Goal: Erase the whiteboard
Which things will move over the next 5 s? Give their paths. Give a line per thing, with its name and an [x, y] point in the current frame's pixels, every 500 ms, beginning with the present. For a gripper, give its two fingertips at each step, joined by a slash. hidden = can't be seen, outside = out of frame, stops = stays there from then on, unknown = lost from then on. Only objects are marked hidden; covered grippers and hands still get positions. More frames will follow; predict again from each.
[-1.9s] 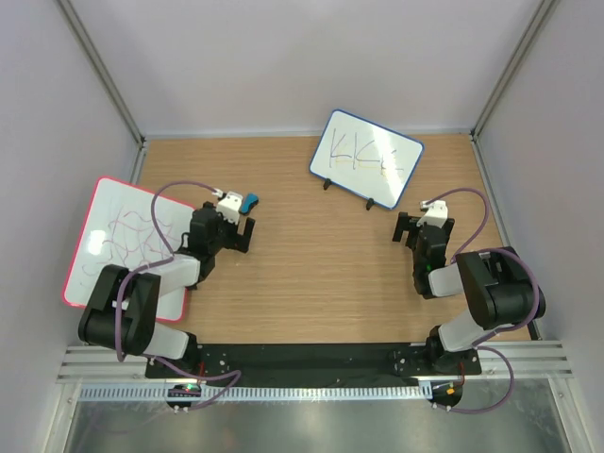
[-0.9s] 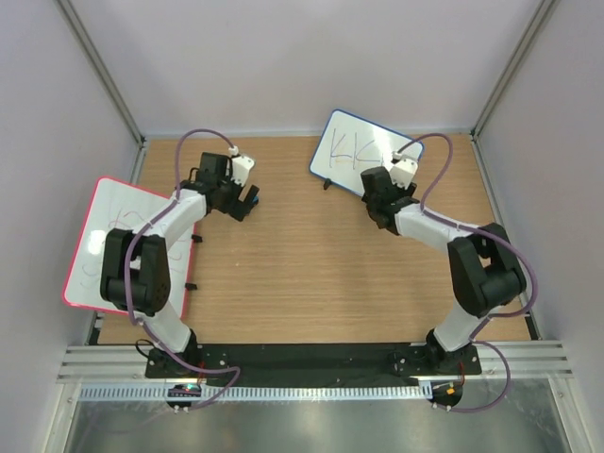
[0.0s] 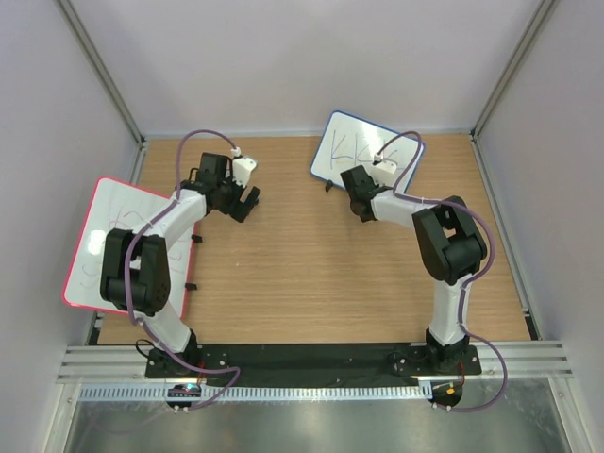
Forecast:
blue-framed whiteboard: [368, 160] [347, 176] [346, 186] [348, 189] [349, 190] [349, 191] [350, 192] [347, 194] [326, 205] stops
small blue eraser: [249, 204] [249, 204] [248, 205] [247, 205] [247, 205] [247, 205] [247, 205] [246, 205] [259, 213] [269, 211] [284, 195]
robot's left gripper: [222, 198]/[246, 213] [225, 208]/[245, 222] [238, 191]/[252, 200] [242, 198]/[253, 206] [243, 204]/[252, 209] [244, 196]/[253, 202] [246, 202]/[251, 204] [247, 203]/[248, 204] [258, 214]/[259, 216] [266, 212]/[267, 213] [283, 194]/[284, 195]
robot's right gripper: [373, 203]/[375, 204] [362, 221]/[365, 222] [364, 233]/[367, 234] [365, 235]/[368, 235] [367, 237]/[370, 237] [367, 237]/[370, 237] [369, 238]/[372, 239] [365, 241]/[368, 241] [350, 246]/[353, 246] [330, 260]/[351, 255] [376, 214]/[398, 215]

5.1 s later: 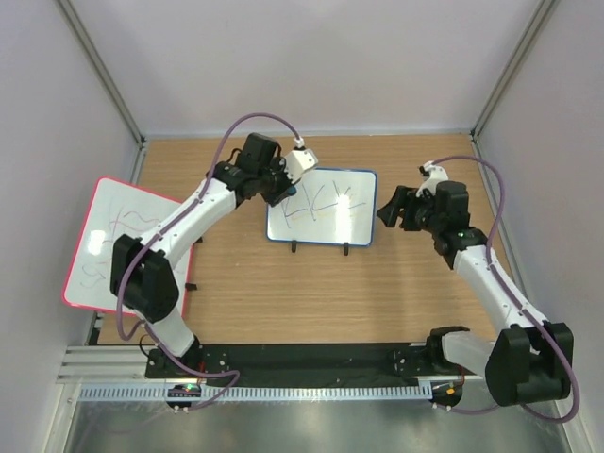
blue-framed whiteboard: [322, 206] [322, 206] [322, 205] [321, 202] [317, 197] stops
small blue eraser: [286, 193] [321, 185] hidden hidden hidden hidden hidden hidden hidden hidden hidden
robot's left gripper: [286, 192]/[286, 194] [315, 187]/[316, 188] [333, 185]/[333, 186] [348, 207]/[349, 208] [342, 194]/[342, 196] [336, 196]/[336, 197] [321, 195]/[322, 197] [286, 213]/[287, 214] [295, 195]/[296, 196] [322, 186]/[322, 187] [343, 182]/[344, 183]
robot's right gripper: [378, 212]/[399, 213] [371, 203]/[381, 203] [373, 198]/[376, 197] [376, 201]/[376, 201] [375, 203]/[375, 203] [374, 190]/[384, 185] [359, 183]/[367, 179] [356, 179]/[359, 177] [357, 197]/[358, 196] [357, 204]/[358, 203] [358, 207]/[359, 206]

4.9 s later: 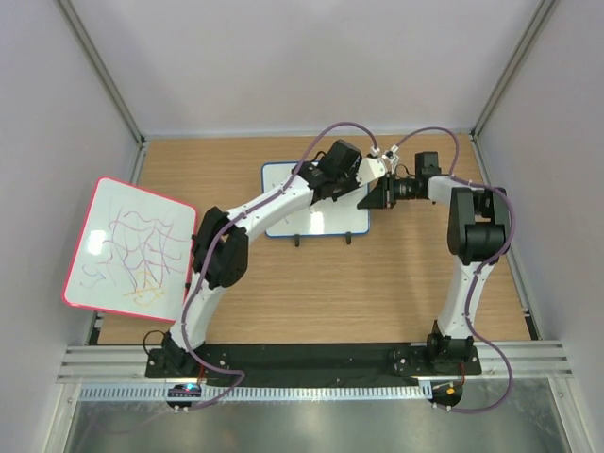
robot's left gripper: [340, 184]/[340, 185] [356, 198]/[356, 200] [352, 197]/[353, 199] [333, 192]/[334, 194] [345, 170]/[346, 171] [338, 192]/[338, 193] [345, 211]/[346, 213] [324, 170]/[325, 172] [317, 184]/[318, 185] [323, 205]/[324, 206] [297, 160]/[298, 161]

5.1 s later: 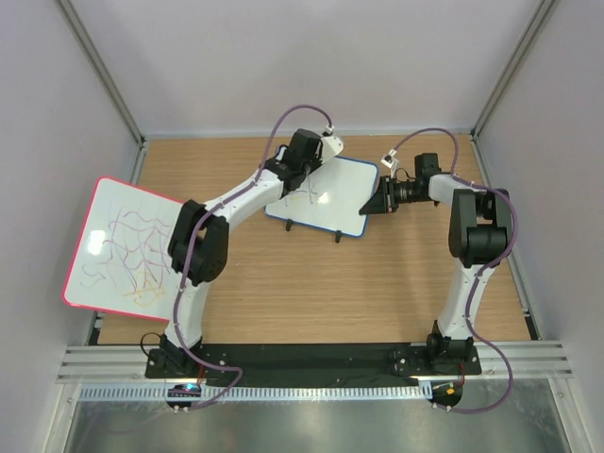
blue-framed whiteboard: [322, 192] [323, 191] [324, 189] [324, 189] [324, 188] [325, 187] [325, 187] [325, 186] [331, 181] stops
robot's left gripper: [299, 161]/[300, 163] [321, 206]/[322, 208] [302, 179]/[303, 180] [294, 167]/[295, 168] [323, 202]/[324, 203] [290, 169]/[291, 170] [304, 152]/[305, 153] [306, 196]/[307, 198] [314, 185]/[314, 186] [312, 156]/[313, 157] [314, 175]/[315, 176]

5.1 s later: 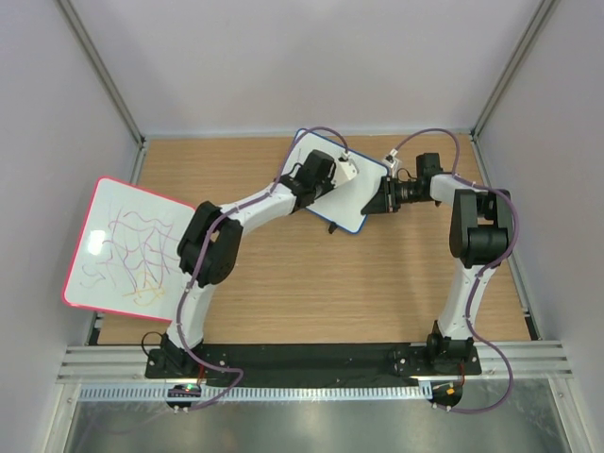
robot's left gripper: [314, 185]/[315, 186] [318, 182]/[318, 183] [307, 150]/[308, 152] [296, 181]/[297, 182] [299, 153]/[300, 154] [301, 147]/[302, 148] [289, 179]/[289, 181] [299, 139]/[301, 140] [295, 168]/[296, 169] [317, 184]/[318, 185] [300, 150]/[301, 151]

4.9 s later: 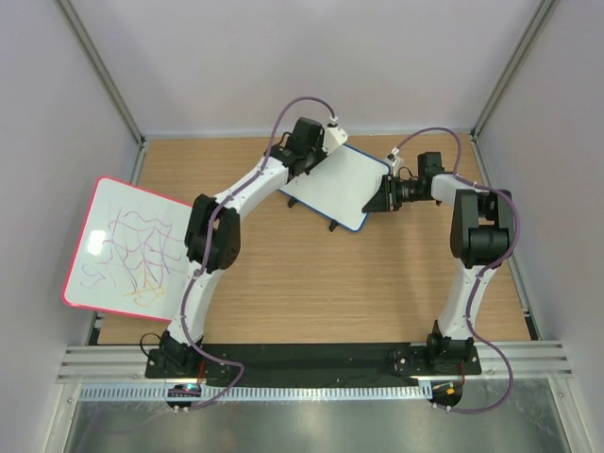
robot's left gripper: [309, 157]/[310, 159] [303, 160]/[304, 161] [319, 176]/[319, 177] [287, 166]/[288, 167] [313, 192]/[314, 193] [316, 191]/[316, 192] [279, 175]/[280, 176] [303, 188]/[303, 189] [311, 190]/[311, 192] [276, 177]/[276, 178] [299, 186]/[299, 187]

